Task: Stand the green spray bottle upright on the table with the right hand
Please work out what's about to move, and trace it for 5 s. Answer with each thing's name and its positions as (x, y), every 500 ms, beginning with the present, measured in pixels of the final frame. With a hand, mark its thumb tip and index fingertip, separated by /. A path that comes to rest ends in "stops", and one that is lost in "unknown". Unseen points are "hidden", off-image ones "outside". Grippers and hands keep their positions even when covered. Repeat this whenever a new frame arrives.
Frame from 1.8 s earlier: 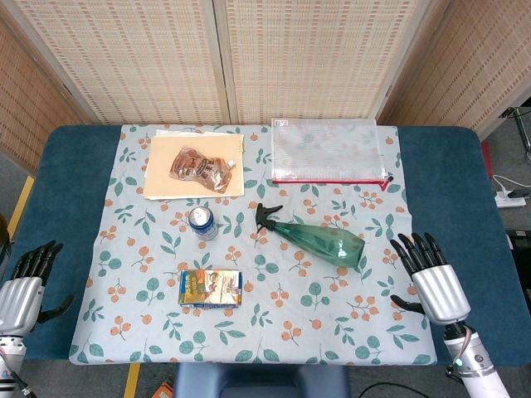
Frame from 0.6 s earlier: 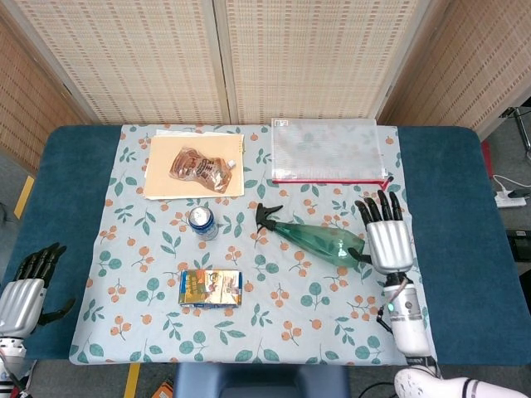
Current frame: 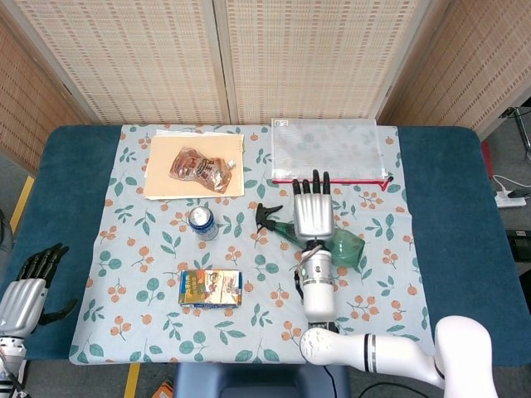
green spray bottle: (317, 240) (317, 240) (317, 240) (317, 240) (319, 239) (320, 238) (315, 232) (294, 223) (274, 216) (277, 224) (284, 227)
right robot hand: (291, 227)/(295, 180) (289, 240)/(297, 200) (286, 244)/(297, 204) (289, 245)/(300, 206) (294, 246)/(305, 208) (299, 248)/(311, 212) (295, 241)/(306, 206) (275, 232)/(287, 199) (258, 229)/(270, 199) (263, 242)/(273, 211) (272, 239)/(279, 210)

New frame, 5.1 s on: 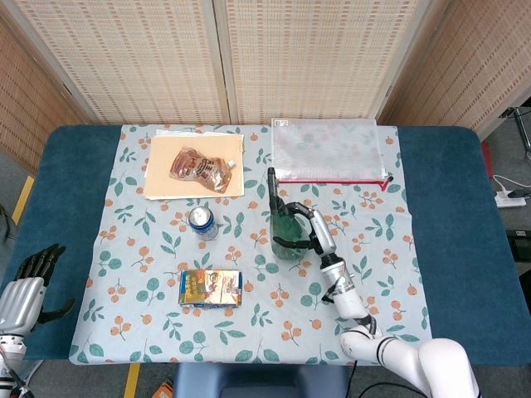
green spray bottle: (285, 226) (285, 228) (288, 233) (292, 237) (294, 240) (299, 238) stops
right robot hand: (273, 238)/(280, 209) (274, 239)/(280, 210) (275, 246)/(282, 216) (279, 249)/(286, 219) (281, 254)/(288, 222) (285, 259)/(289, 218) (291, 260)/(296, 210) (301, 260)/(309, 205) (374, 260)/(367, 212) (417, 260)/(419, 210) (418, 269)/(425, 216)

